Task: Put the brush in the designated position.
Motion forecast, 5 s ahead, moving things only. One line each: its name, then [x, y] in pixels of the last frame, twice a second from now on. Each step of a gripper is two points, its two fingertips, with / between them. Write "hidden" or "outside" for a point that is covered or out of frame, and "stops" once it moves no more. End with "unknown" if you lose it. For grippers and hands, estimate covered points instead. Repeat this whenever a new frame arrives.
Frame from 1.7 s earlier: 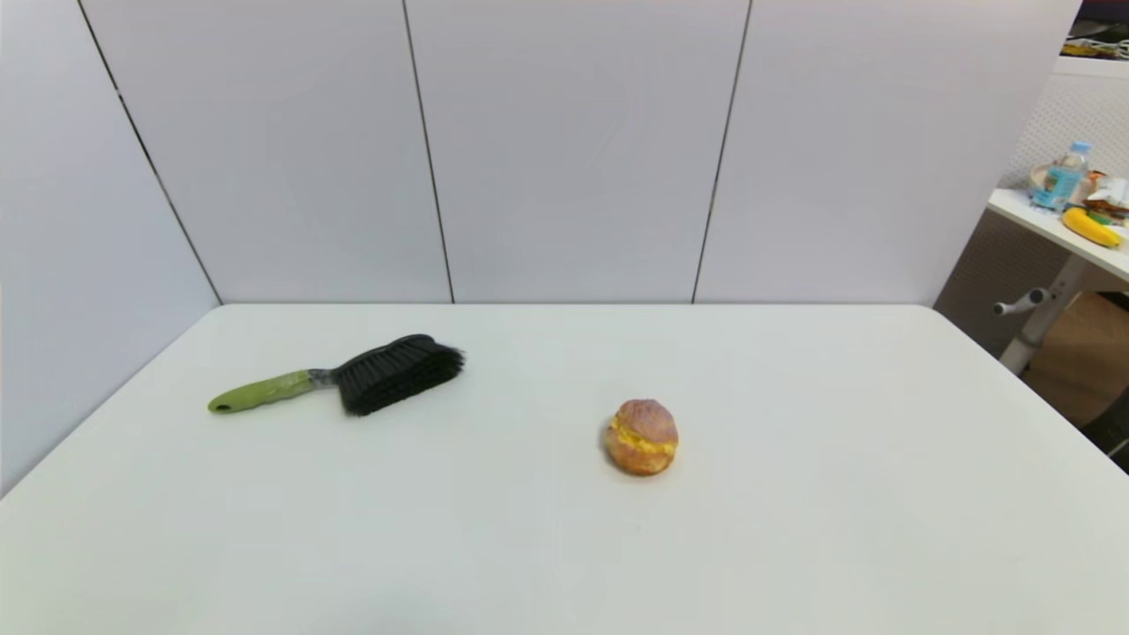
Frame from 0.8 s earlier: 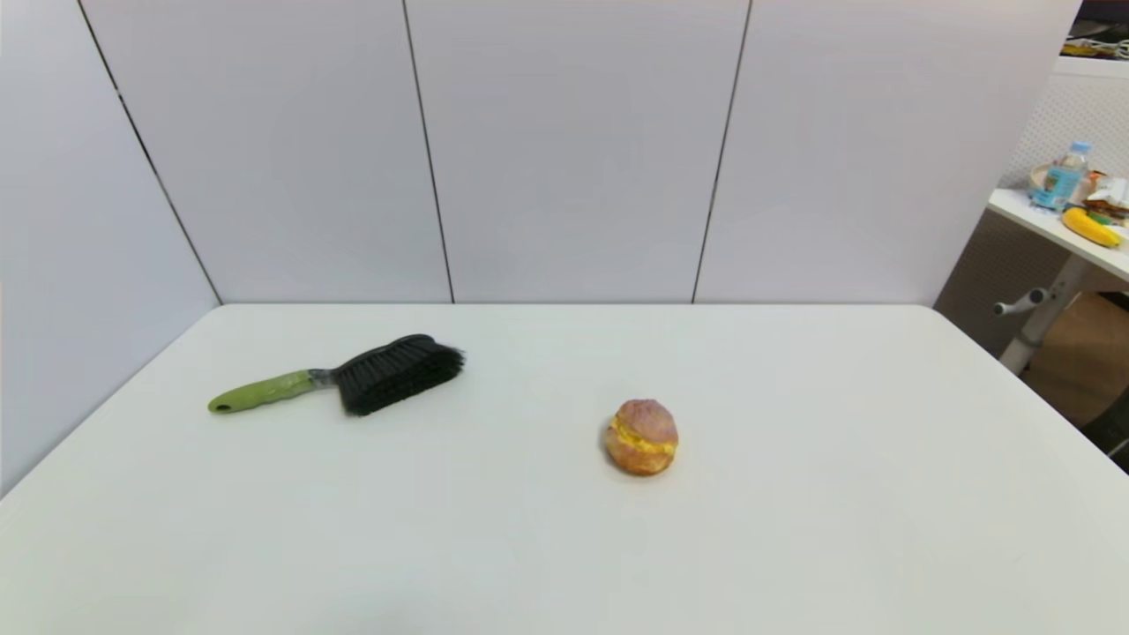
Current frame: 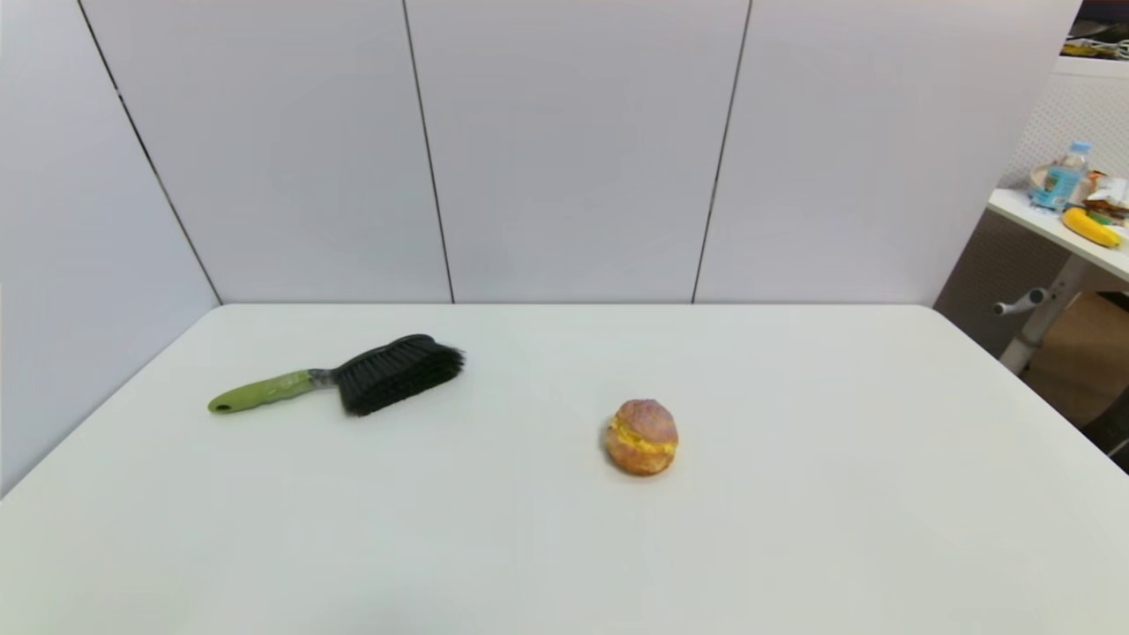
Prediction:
robot's left gripper: outside outside outside outside [50, 194]/[85, 309] [212, 285]/[204, 368] [247, 341]/[237, 409] [269, 342]/[265, 405] [291, 337]/[291, 397] [311, 341]/[312, 400] [313, 343]/[313, 402]

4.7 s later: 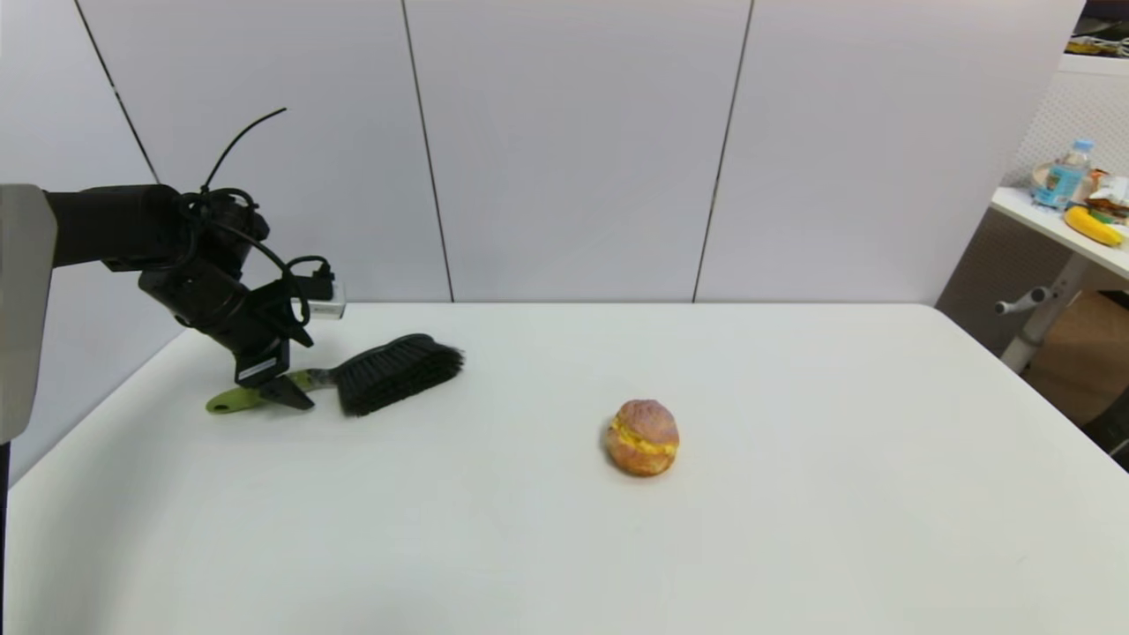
green-handled black brush: [349, 377] [349, 377] [349, 377] [345, 373] [333, 364] [328, 344] [340, 323] [355, 300] [448, 297] [533, 298] [584, 313]
robot's left gripper: [312, 342]/[312, 401] [313, 344]/[313, 403] [313, 358]/[313, 387] [313, 369]/[313, 379] [299, 354]/[299, 364] [296, 320]/[296, 331] [302, 298]/[302, 310] [319, 271]/[319, 284] [402, 262]/[401, 275] [487, 268]/[487, 281] [536, 288]/[536, 300]

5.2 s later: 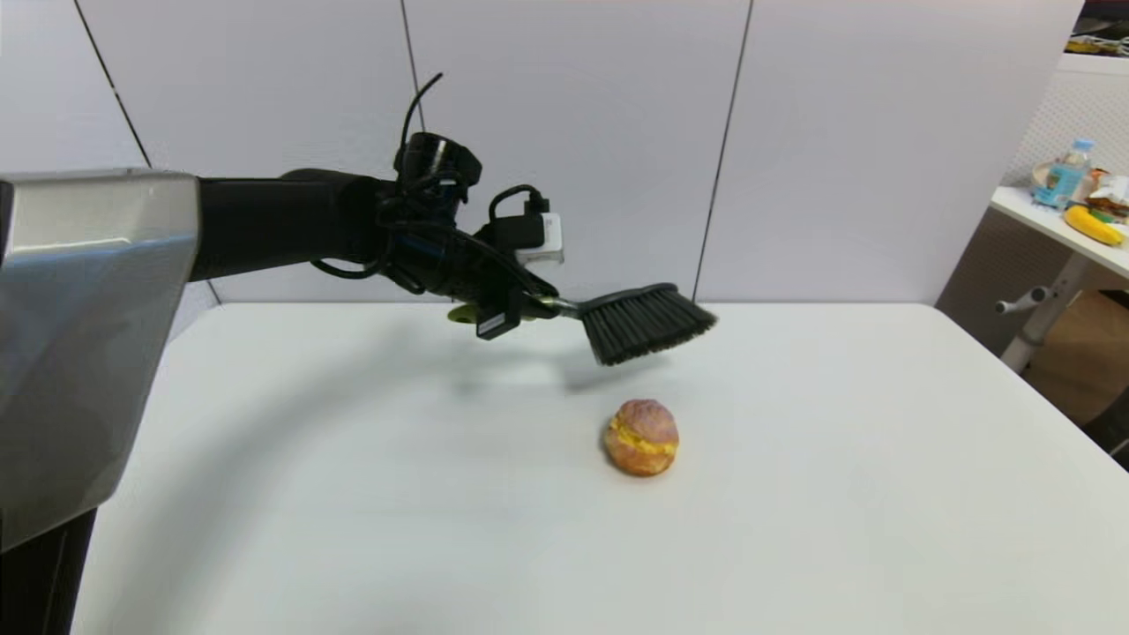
green-handled black brush: [605, 319] [618, 319] [622, 331] [624, 344] [626, 353] stops
robot's left gripper: [557, 292]/[558, 304] [577, 298]/[578, 310] [582, 315]/[583, 326] [587, 326]/[588, 337] [586, 335]/[587, 346] [585, 340]/[587, 351] [584, 325]/[590, 368] [555, 247]/[567, 311] [333, 35]/[384, 143] outside outside

